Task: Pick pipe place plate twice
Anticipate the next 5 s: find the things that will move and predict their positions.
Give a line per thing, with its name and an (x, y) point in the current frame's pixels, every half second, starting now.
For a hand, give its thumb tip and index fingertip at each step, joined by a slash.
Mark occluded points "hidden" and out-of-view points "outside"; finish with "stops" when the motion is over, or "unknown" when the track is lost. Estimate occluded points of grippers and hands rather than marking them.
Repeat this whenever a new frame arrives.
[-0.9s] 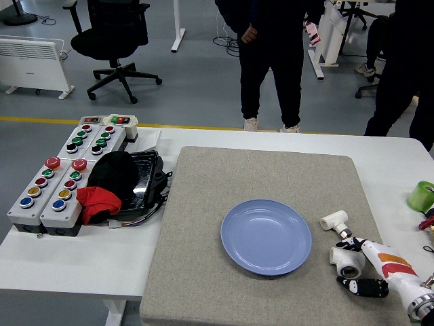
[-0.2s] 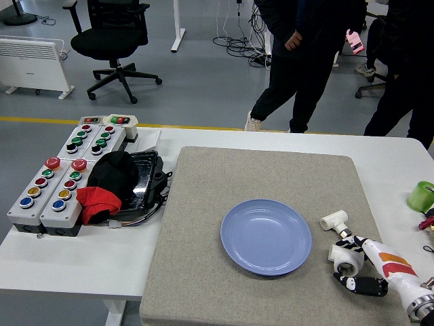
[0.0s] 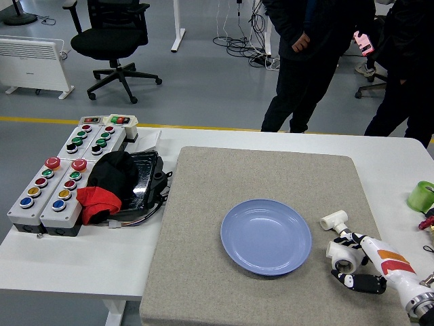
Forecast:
white pipe tee fitting: (344, 257) (311, 231) (256, 222) (246, 220) (245, 226) stops
white pipe valve with metal handle: (336, 223) hidden (336, 223) (336, 223) hidden hidden (336, 223) (336, 223) (336, 224) (339, 222) (322, 219)
robot hand: (332, 272)/(334, 240) (301, 247)/(302, 215) (248, 239)/(246, 208) (239, 236)/(236, 207) (237, 225)/(239, 184) (273, 217)/(280, 175) (328, 224)/(336, 190) (327, 234)/(332, 202) (330, 234)/(328, 209) (334, 230)/(330, 210) (318, 226)/(312, 208)

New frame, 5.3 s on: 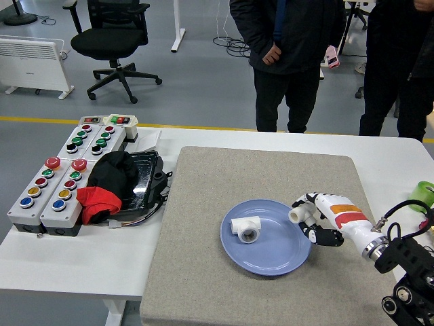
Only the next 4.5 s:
white pipe valve with metal handle: (304, 216) (277, 237) (271, 244) stops
robot hand: (300, 223)/(292, 206) (275, 245)/(265, 227) (272, 255)/(259, 224) (277, 242)/(268, 198) (305, 198)/(313, 160) (355, 176)/(366, 150) (379, 187)/(375, 163) (383, 187)/(376, 165) stops

